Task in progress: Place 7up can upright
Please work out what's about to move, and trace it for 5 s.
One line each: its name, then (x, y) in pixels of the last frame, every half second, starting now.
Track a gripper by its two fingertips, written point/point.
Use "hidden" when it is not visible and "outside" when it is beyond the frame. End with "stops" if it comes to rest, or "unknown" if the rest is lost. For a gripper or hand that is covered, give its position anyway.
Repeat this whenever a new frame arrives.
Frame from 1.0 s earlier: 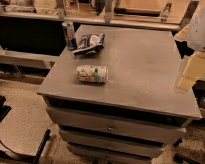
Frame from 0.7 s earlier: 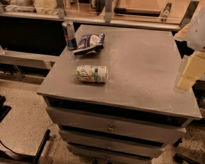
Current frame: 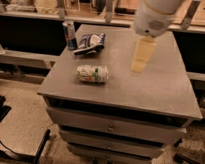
white and green 7up can: (92, 74) (92, 74) (92, 74) (92, 74) (92, 74) (92, 74) (92, 74) (92, 74) (92, 74) (93, 73) (91, 69)
robot gripper with yellow fingers: (135, 74)/(132, 27) (101, 70)/(99, 29) (82, 75)/(84, 36) (73, 81)/(79, 45) (73, 86)/(82, 52) (74, 89)/(84, 56) (76, 90)/(84, 57) (77, 89)/(84, 58) (80, 85)/(84, 64) (81, 81)/(84, 65) (77, 76)/(82, 60)

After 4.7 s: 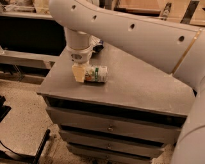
white and green 7up can: (93, 73) (90, 66) (88, 61) (86, 60) (90, 57) (94, 55) (94, 54) (101, 52) (106, 55) (108, 61) (109, 62)
robot gripper with yellow fingers: (80, 81)/(84, 65) (76, 73)/(80, 58) (73, 66)/(78, 52) (72, 62)/(75, 47) (77, 59)/(79, 43) (82, 56)/(85, 40) (85, 53)/(87, 38) (94, 49)/(97, 35) (100, 51)/(103, 38) (104, 57)/(106, 45) (104, 60)/(107, 47)

